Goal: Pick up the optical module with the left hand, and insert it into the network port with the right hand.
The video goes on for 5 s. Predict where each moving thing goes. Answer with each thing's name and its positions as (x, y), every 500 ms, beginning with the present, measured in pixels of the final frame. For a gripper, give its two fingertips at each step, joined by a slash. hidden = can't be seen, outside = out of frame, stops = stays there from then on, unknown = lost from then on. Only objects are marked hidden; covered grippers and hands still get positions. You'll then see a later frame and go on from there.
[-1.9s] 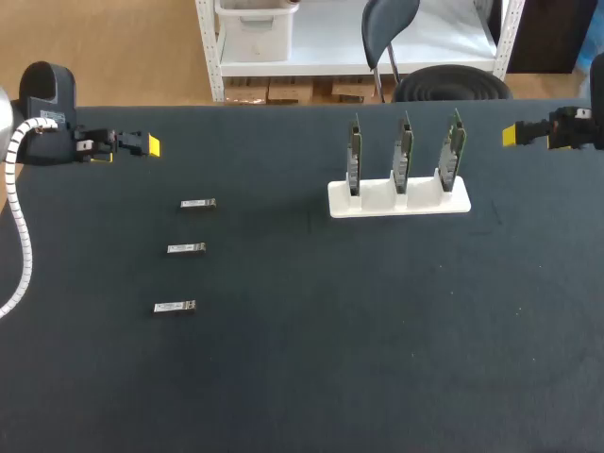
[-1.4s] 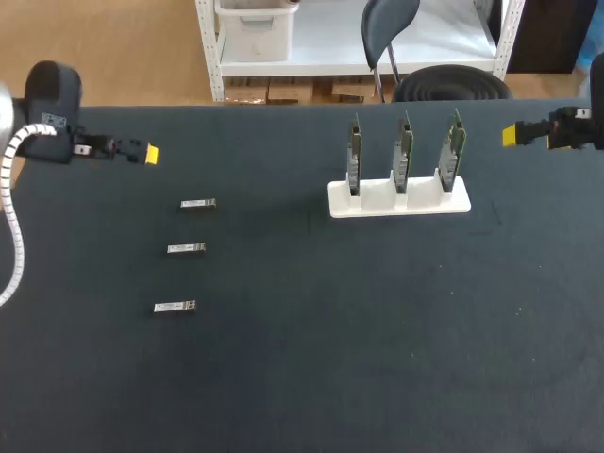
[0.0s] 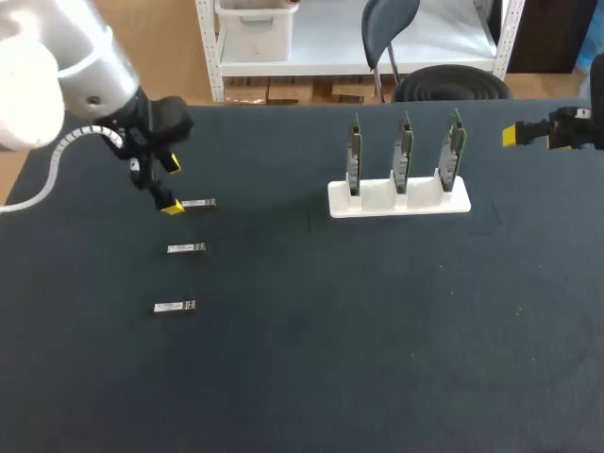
silver optical module: (198, 204) (198, 204) (198, 204) (198, 204) (198, 204) (198, 192) (198, 121) (213, 67) (238, 25) (284, 39) (314, 55)
robot's left gripper: (174, 171)/(177, 208) (181, 186)/(182, 225) (188, 188)/(187, 228) (188, 190)/(186, 229) (186, 200)/(184, 226) (186, 208)/(186, 213) (192, 152)/(195, 156) (191, 46)/(194, 48) (231, 42)/(236, 44) (284, 56)/(286, 60) (319, 72)/(320, 77)

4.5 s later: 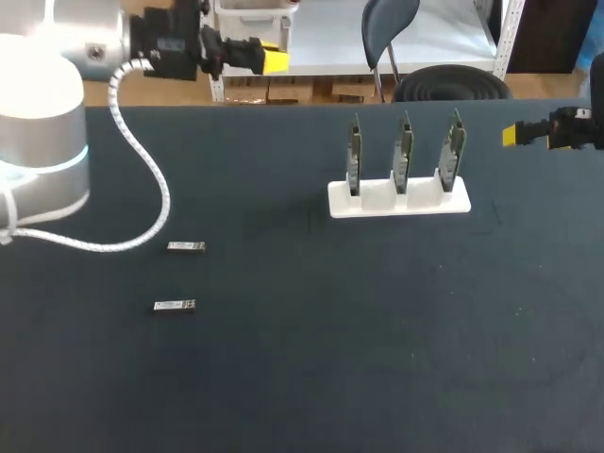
silver optical module: (284, 39) (314, 55) (344, 70) (353, 78) (358, 85) (362, 87) stops
robot's left gripper: (284, 56)/(286, 60) (319, 72)/(320, 77) (348, 86)/(349, 91) (355, 92)/(356, 97) (358, 97)/(358, 102) (362, 101)/(362, 106) stops
robot's right gripper: (507, 140)/(549, 143) (507, 140)/(549, 143) (507, 140)/(549, 143) (507, 140)/(549, 143) (507, 140)/(549, 143) (507, 140)/(549, 143) (507, 140)/(549, 143) (501, 122)/(542, 112) (469, 103)/(497, 74) (433, 108)/(439, 69) (404, 93)/(399, 60)

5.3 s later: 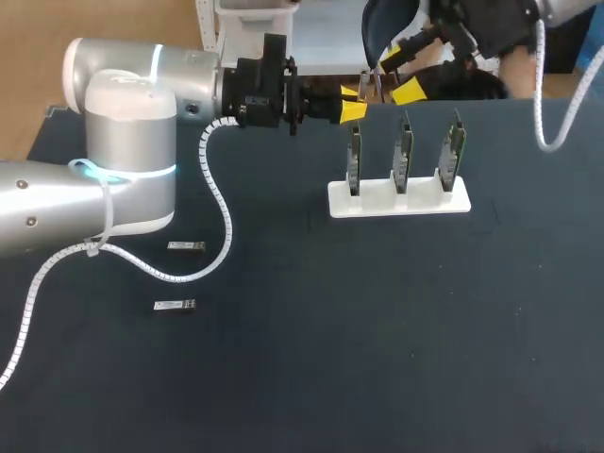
robot's left gripper: (363, 103)/(364, 108) (363, 103)/(364, 108) (363, 103)/(364, 108) (363, 103)/(364, 108) (363, 103)/(364, 108) (363, 103)/(364, 108) (364, 104)/(364, 109) (359, 95)/(363, 122) (342, 108)/(347, 141) (340, 116)/(344, 152) (336, 118)/(340, 153)
robot's right gripper: (395, 97)/(382, 69) (381, 89)/(373, 64) (373, 95)/(367, 67) (366, 96)/(361, 68) (364, 96)/(359, 67) (361, 92)/(358, 74) (362, 85)/(361, 80) (363, 85)/(363, 80) (363, 87)/(363, 82) (366, 88)/(365, 83) (368, 89)/(368, 85)

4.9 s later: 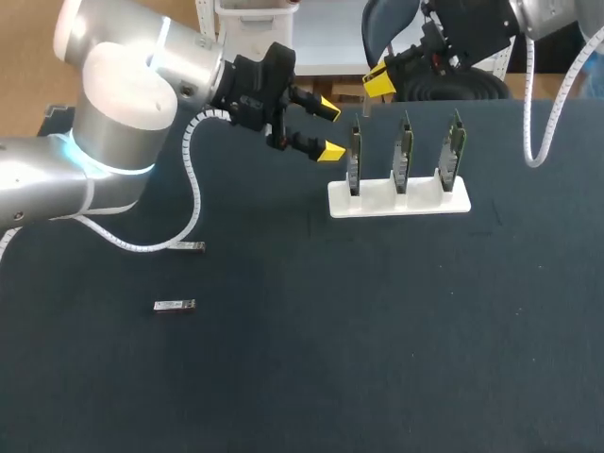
silver optical module: (367, 97) (368, 98) (369, 98) (371, 99) (363, 104) (358, 108) (353, 112) stops
robot's right gripper: (368, 89)/(367, 84) (369, 89)/(368, 85) (370, 90)/(369, 85) (371, 89)/(371, 85) (366, 94)/(366, 89) (361, 100)/(360, 95) (354, 104)/(352, 100) stops

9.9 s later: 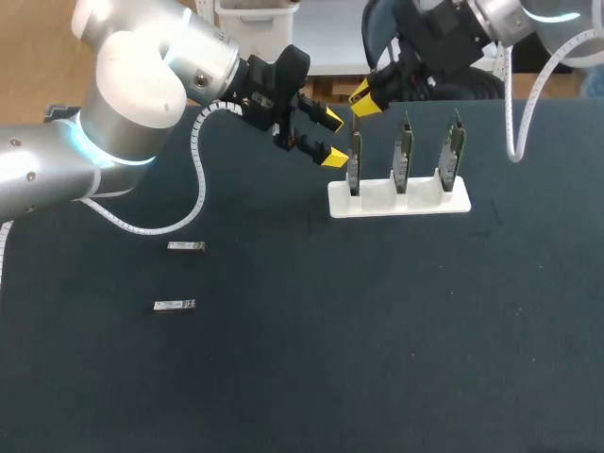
silver optical module: (355, 117) (355, 121) (355, 136) stops
robot's right gripper: (356, 109)/(354, 103) (355, 113)/(354, 107) (359, 116)/(354, 91) (360, 112)/(357, 98) (355, 112)/(355, 112) (354, 118)/(354, 118) (354, 121)/(354, 121) (355, 121)/(355, 121) (360, 103)/(360, 103) (407, 97)/(407, 97) (426, 107)/(426, 106)

